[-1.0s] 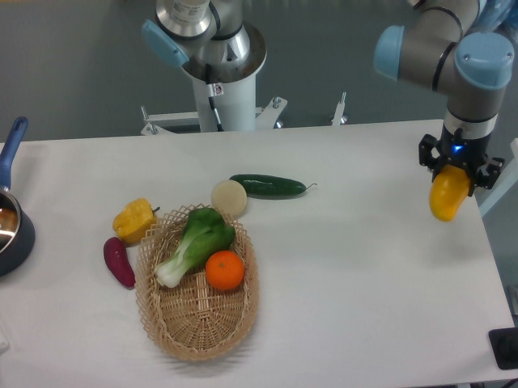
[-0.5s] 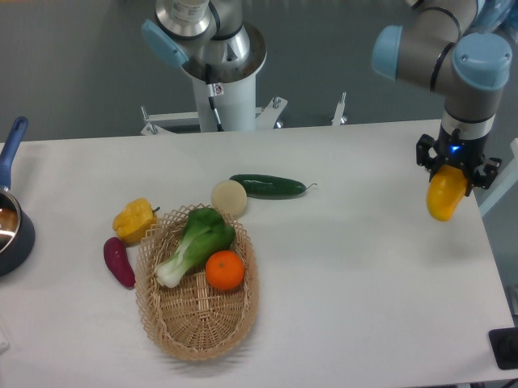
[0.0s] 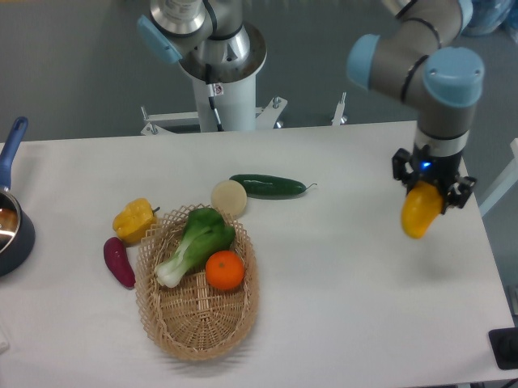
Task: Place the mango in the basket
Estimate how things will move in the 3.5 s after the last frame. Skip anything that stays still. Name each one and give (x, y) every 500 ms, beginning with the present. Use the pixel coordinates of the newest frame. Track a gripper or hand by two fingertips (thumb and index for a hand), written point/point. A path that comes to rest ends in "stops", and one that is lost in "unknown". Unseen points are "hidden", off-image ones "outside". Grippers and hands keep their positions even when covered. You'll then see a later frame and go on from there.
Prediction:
yellow mango: (422, 209) (347, 248) (268, 276) (211, 298) (202, 321) (199, 318) (199, 318) (204, 307)
wicker basket: (197, 283) (197, 283) (197, 283) (197, 283) (197, 283) (197, 283) (197, 283) (197, 272)
orange fruit: (224, 271) (224, 271) (224, 271) (224, 271) (224, 271) (224, 271) (224, 271) (223, 259)
human hand: outside outside outside outside outside outside (141, 318)/(129, 306) (155, 297)/(149, 280)
gripper: (447, 207)/(425, 197) (370, 248)/(351, 235) (292, 282)/(275, 266) (221, 306)/(205, 283) (214, 317)/(189, 282) (289, 291)/(251, 263) (436, 220)/(387, 207) (471, 208)/(423, 192)

